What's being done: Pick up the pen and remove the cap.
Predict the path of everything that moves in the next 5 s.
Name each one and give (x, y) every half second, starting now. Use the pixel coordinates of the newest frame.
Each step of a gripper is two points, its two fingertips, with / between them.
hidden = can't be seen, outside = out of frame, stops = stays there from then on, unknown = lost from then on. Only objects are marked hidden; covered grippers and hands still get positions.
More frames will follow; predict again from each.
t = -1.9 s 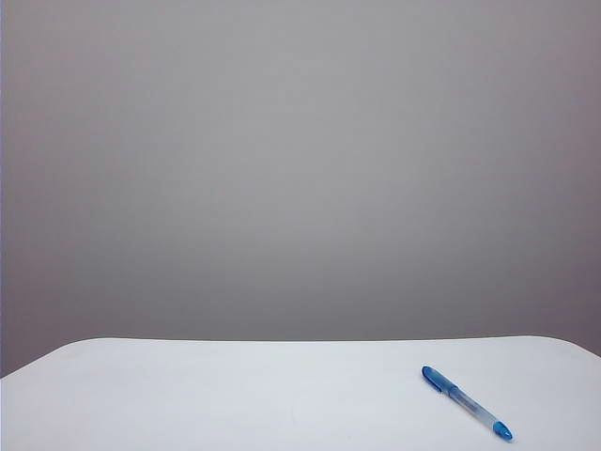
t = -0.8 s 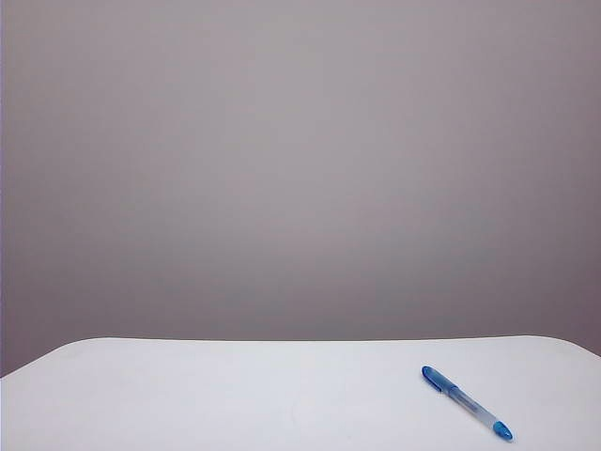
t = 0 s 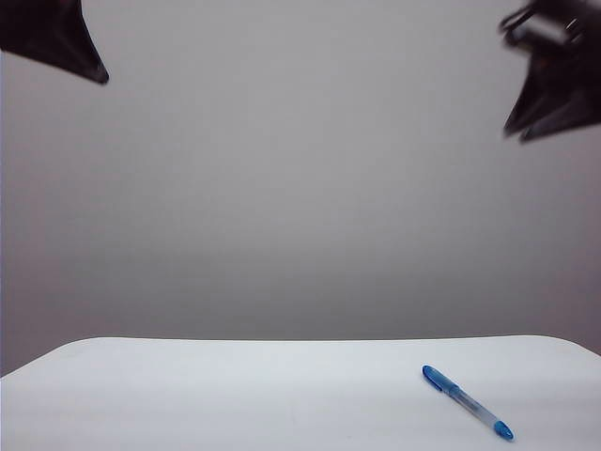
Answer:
blue pen: (467, 403) (467, 403) (467, 403) (467, 403) (470, 400) (441, 353) (371, 161) hidden hidden hidden hidden
blue pen cap: (438, 380) (438, 380) (438, 380) (438, 380) (435, 378) (406, 336) (343, 145) hidden hidden hidden hidden
robot's left gripper: (103, 80)/(104, 79) (145, 138)/(157, 136) (144, 136)/(163, 132) (142, 139)/(160, 136) (141, 140)/(160, 136) (156, 130)/(174, 124) (194, 82)/(210, 72) outside outside outside outside
robot's right gripper: (507, 136)/(523, 141) (444, 249)/(505, 253) (438, 351)/(507, 350) (452, 416)/(513, 406) (474, 414)/(485, 413) (456, 404)/(466, 403) (365, 173)/(372, 178) outside outside outside outside

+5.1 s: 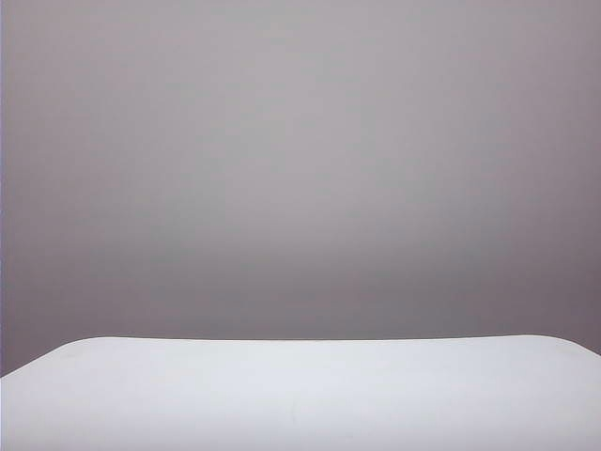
blue pen: hidden hidden hidden hidden hidden hidden hidden hidden hidden (278, 39) (286, 51)
robot's right gripper: outside outside outside outside outside outside outside outside outside outside/(258, 3) (264, 34)/(266, 41)

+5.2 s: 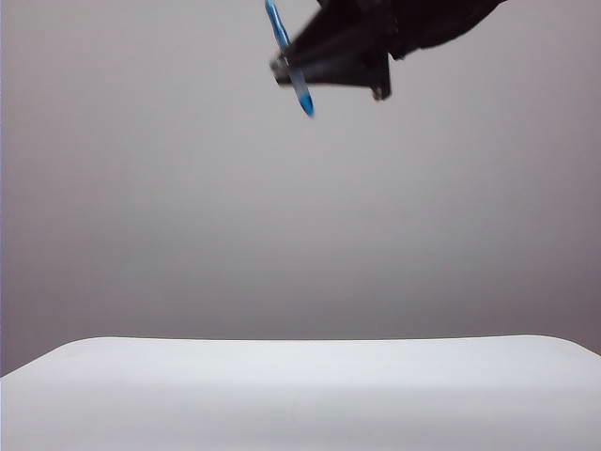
blue pen: (289, 57) (356, 163) (400, 259) (439, 347) (462, 397) (460, 407) stops
blue pen cap: hidden hidden hidden (140, 346) (149, 395) (166, 416) (171, 422) stops
robot's left gripper: outside (180, 92)/(186, 90) (172, 259)/(179, 258) (165, 378)/(173, 378) (154, 394)/(177, 397) (159, 365)/(193, 368) (151, 248)/(174, 248) (47, 12)/(72, 6) outside outside outside
robot's right gripper: (276, 66)/(278, 73) (353, 168)/(357, 170) (395, 292)/(400, 293) (438, 364)/(444, 363) (466, 414)/(474, 413) (443, 409)/(474, 405) (452, 288)/(454, 288) (490, 63)/(492, 63) outside outside outside

